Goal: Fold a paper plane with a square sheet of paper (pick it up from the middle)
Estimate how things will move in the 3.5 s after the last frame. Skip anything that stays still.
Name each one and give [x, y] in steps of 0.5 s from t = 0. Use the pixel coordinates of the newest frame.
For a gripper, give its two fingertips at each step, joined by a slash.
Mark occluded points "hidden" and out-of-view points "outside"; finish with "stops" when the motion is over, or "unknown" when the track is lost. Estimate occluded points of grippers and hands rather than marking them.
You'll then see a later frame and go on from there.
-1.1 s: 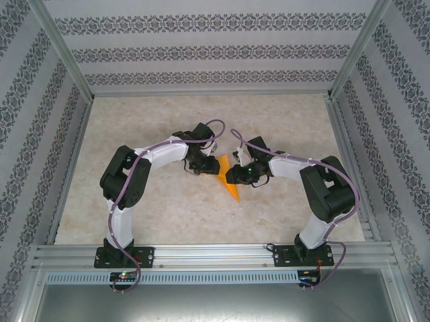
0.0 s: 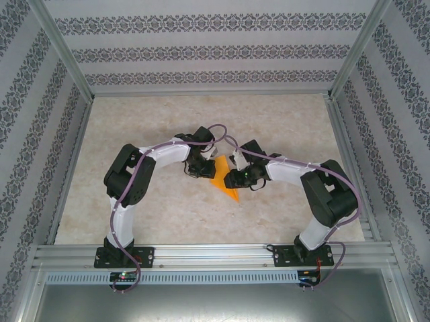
orange paper: [224, 176] [224, 177] [224, 179] [219, 186] [217, 190] stops
robot's left gripper: [209, 178]/[212, 178] [209, 178]/[212, 178] [209, 176]/[215, 177] [191, 171]/[201, 172] [187, 179]/[197, 179] [186, 179]/[197, 179] [187, 180]/[197, 180] [168, 161]/[187, 164]
robot's right gripper: [226, 185]/[232, 185] [228, 186]/[230, 186] [230, 185]/[230, 185] [224, 198]/[224, 198] [218, 199]/[220, 198] [217, 196]/[224, 195] [217, 196]/[228, 195] [228, 181]/[243, 179]

